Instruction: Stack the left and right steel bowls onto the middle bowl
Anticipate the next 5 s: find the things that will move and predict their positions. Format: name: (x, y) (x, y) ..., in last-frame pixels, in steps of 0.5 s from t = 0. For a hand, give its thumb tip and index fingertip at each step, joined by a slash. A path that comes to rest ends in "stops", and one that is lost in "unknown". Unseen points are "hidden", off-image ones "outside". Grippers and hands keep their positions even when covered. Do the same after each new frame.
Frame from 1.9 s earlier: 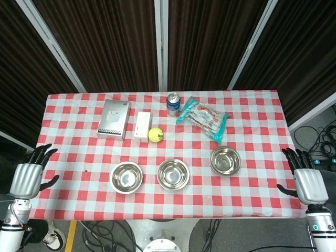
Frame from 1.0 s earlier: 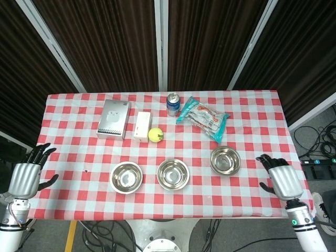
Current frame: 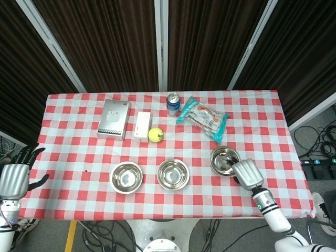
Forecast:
steel bowl: (225, 161) (225, 160) (224, 159) (224, 158) (223, 155) (213, 148) (190, 158) (177, 167) (172, 175) stops
left robot hand: (48, 175)/(45, 149) (47, 174)/(43, 148) (46, 174)/(42, 147) (46, 173)/(42, 146) (46, 173)/(42, 146) (45, 172)/(41, 146) (44, 172)/(39, 146) (42, 173)/(37, 147) (41, 172)/(36, 147) (49, 175)/(46, 150) (77, 192)/(85, 169)
right robot hand: (234, 177)/(227, 161) (230, 175)/(223, 161) (226, 173)/(221, 160) (225, 171)/(221, 161) (224, 168)/(219, 159) (215, 164)/(209, 154) (193, 173)/(188, 164) (180, 182)/(175, 174) (180, 185)/(171, 173) (208, 172)/(198, 151) (255, 160)/(252, 126)

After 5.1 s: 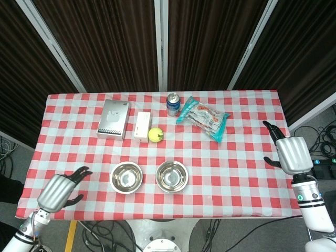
steel bowl: (126, 177) (126, 177) (126, 177) (126, 177) (126, 177) (126, 177) (128, 176) (129, 176) (132, 172) (158, 173) (164, 175)
left robot hand: (83, 195)/(92, 173) (109, 201)/(122, 186) (113, 198)/(127, 186) (111, 194)/(124, 183) (114, 193)/(126, 183) (117, 191)/(128, 182) (119, 190)/(129, 182) (120, 189)/(129, 180) (124, 185)/(133, 177) (149, 187)/(159, 180) (157, 188)/(166, 182)
right robot hand: (264, 158)/(263, 121) (267, 157)/(267, 122) (269, 156)/(270, 121) (268, 155)/(268, 121) (269, 154)/(270, 120) (272, 154)/(274, 120) (274, 153)/(276, 119) (276, 153)/(279, 118) (279, 150)/(284, 114) (291, 142)/(304, 106) (305, 134)/(327, 97)

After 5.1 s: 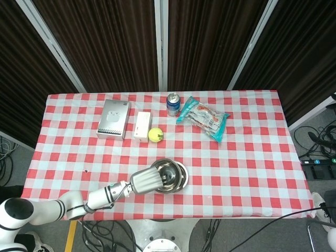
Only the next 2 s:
steel bowl: (165, 175) (166, 178) (170, 180) (172, 177) (173, 176)
left robot hand: (158, 188)/(167, 183) (158, 190)/(167, 184) (162, 192)/(172, 186) (161, 187)/(171, 181) (155, 178)/(165, 171)
right robot hand: (308, 133)/(332, 95) (304, 127)/(327, 87) (307, 122)/(331, 88) (308, 122)/(332, 91) (307, 123)/(328, 93)

